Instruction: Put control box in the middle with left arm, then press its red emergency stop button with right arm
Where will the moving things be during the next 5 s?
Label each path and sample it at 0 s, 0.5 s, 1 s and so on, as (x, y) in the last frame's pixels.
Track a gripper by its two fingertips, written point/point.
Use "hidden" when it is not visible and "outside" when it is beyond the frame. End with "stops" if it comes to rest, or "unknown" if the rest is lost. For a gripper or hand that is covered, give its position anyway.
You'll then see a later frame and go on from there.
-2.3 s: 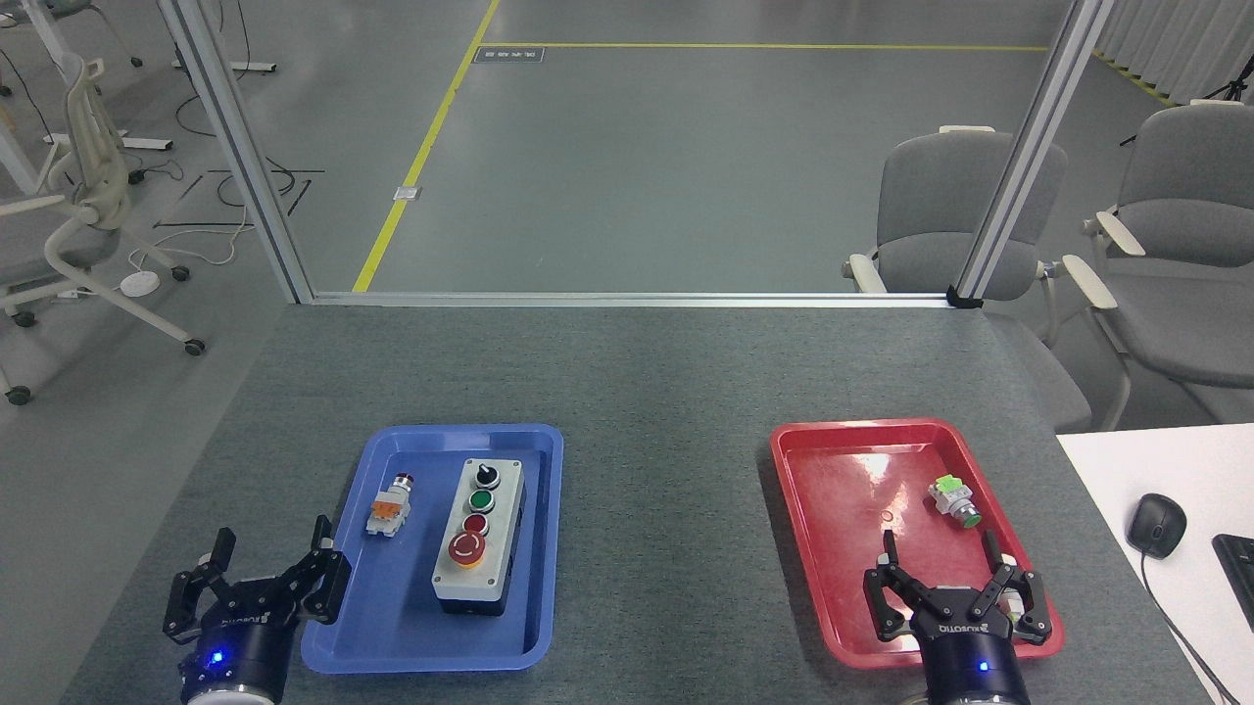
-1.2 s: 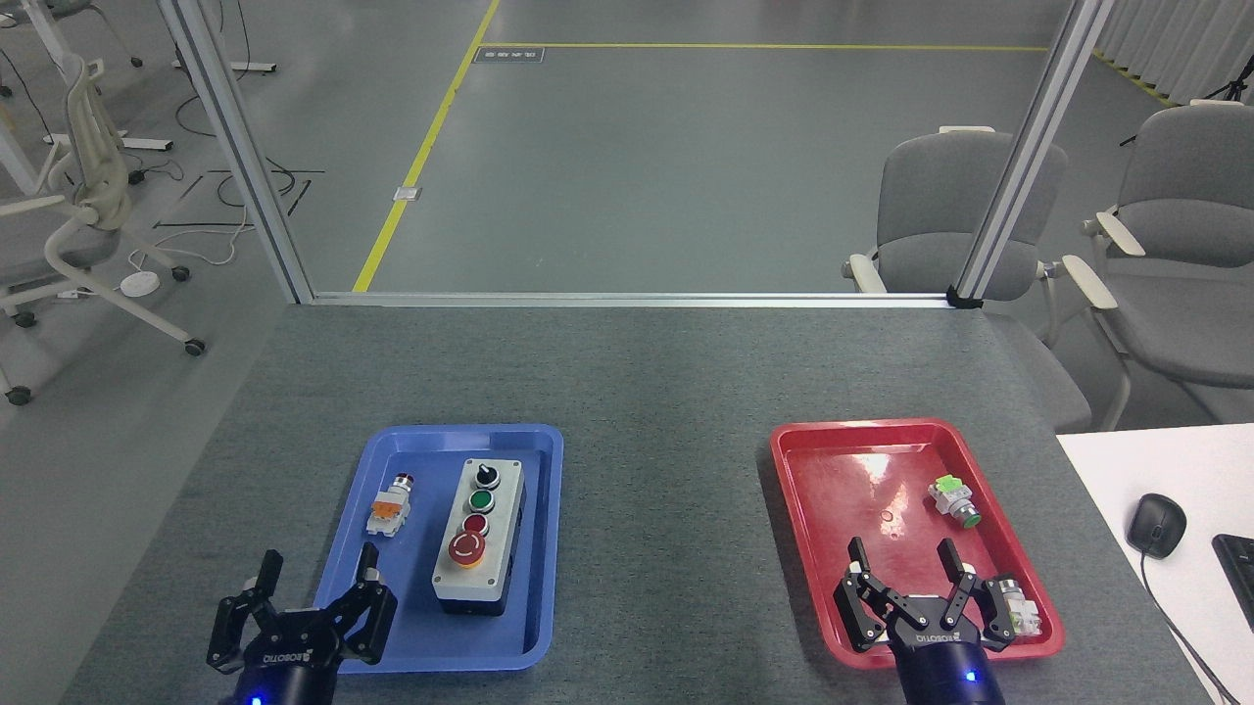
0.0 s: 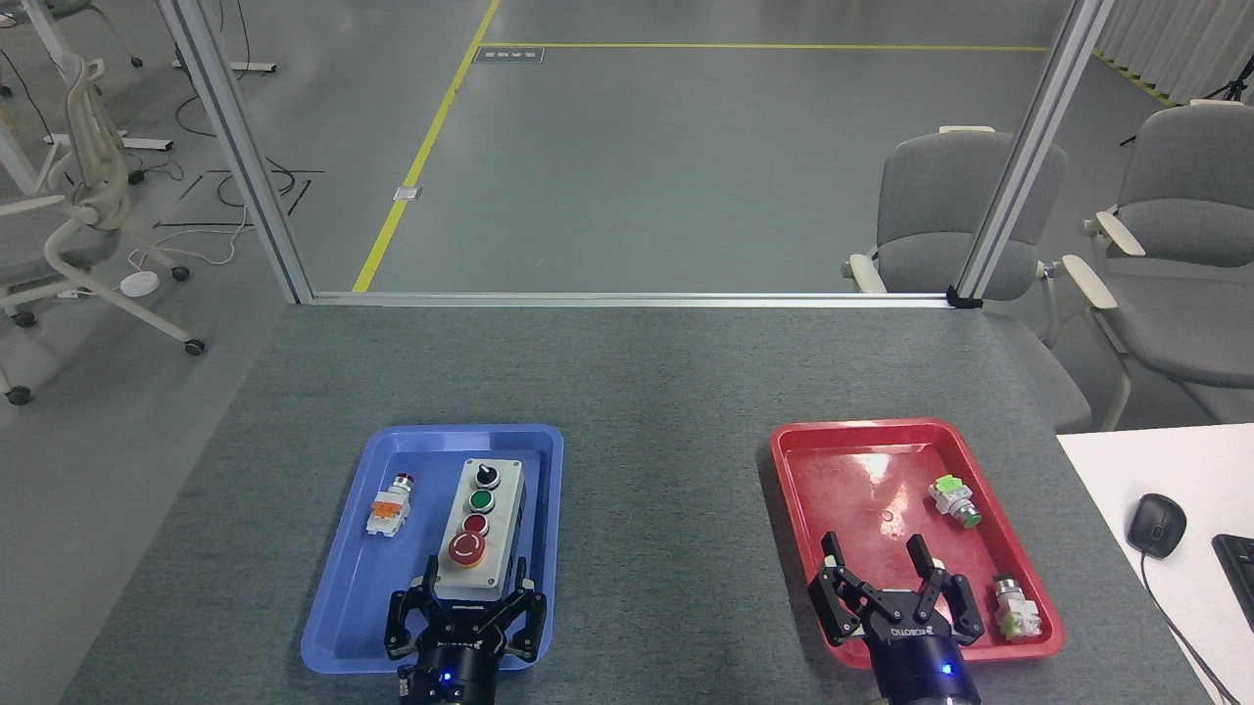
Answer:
grey control box with buttons: (480, 535) (480, 535) (477, 535) (475, 535) (474, 535) (476, 530) (463, 491) (514, 467) (631, 497) (676, 515) (682, 514)
robot's left gripper: (432, 559)/(512, 558) (426, 564)/(506, 562) (413, 558)/(492, 555) (412, 565)/(489, 561) (420, 550)/(496, 546) (443, 548)/(490, 546) (463, 514)/(463, 514) (497, 476)/(497, 476) (622, 524)/(622, 524) (662, 515)/(662, 515) (673, 527)/(673, 527)

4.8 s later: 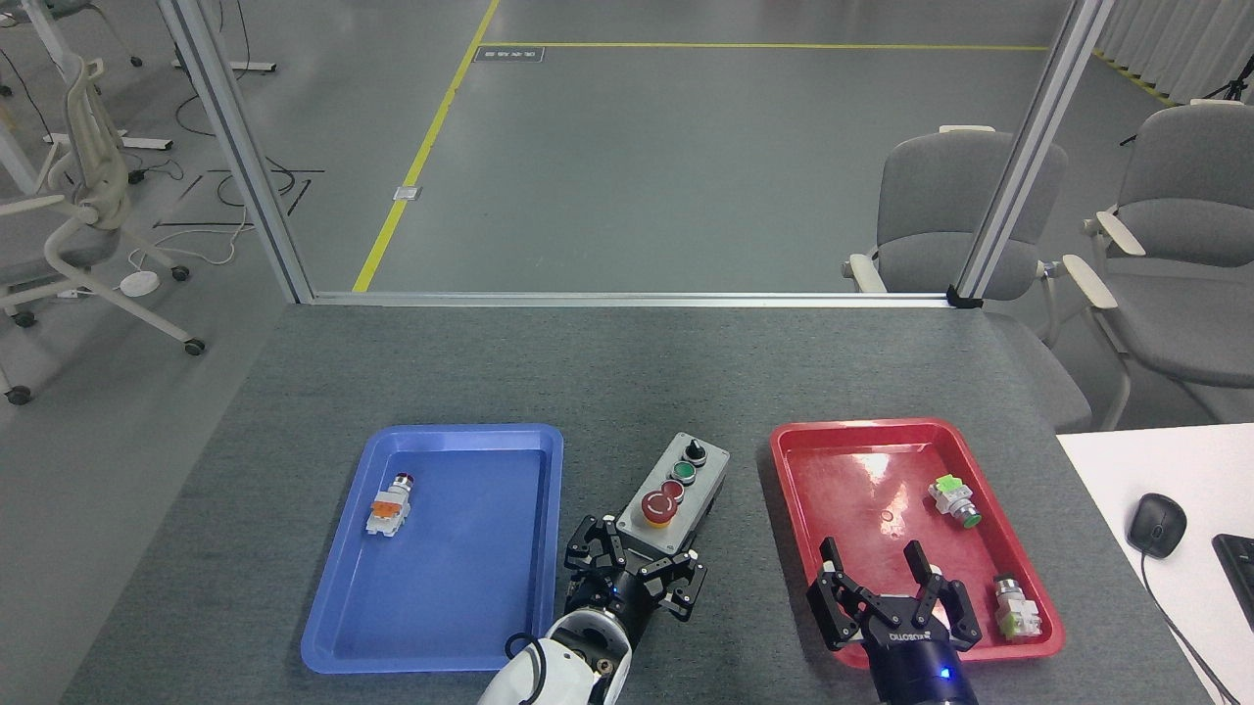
grey control box with buttons: (670, 507) (695, 523) (692, 527) (692, 531) (690, 540) (673, 535) stops
robot's left gripper: (660, 513)/(660, 513) (678, 531)/(685, 534) (655, 531)/(699, 550) (642, 537)/(703, 565) (640, 554)/(707, 586) (558, 559)/(624, 589) (365, 495)/(437, 511) (189, 475)/(274, 471) (240, 508)/(325, 514) stops
robot's right gripper: (904, 543)/(828, 541) (902, 544)/(826, 542) (900, 545)/(825, 544) (900, 545)/(824, 543) (895, 544)/(820, 542) (848, 532)/(806, 534) (771, 525)/(771, 525) (682, 506)/(682, 506) (638, 516)/(638, 516) (631, 525)/(631, 525) (670, 484)/(638, 492)

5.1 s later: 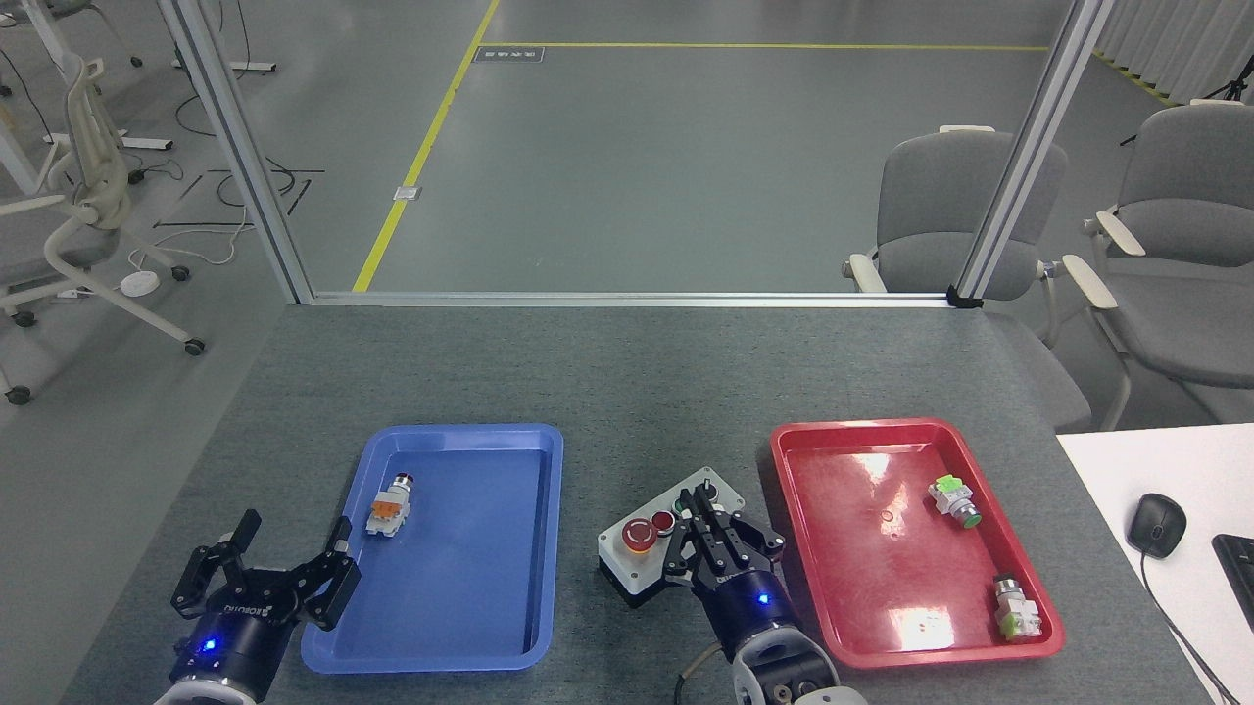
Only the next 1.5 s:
robot's left gripper: (254, 512)/(337, 516) (276, 522)/(356, 514) (284, 520)/(363, 502) (296, 512)/(374, 497)
robot's right gripper: (718, 494)/(661, 506) (860, 526)/(785, 527) (954, 540)/(874, 536) (968, 533)/(886, 528)

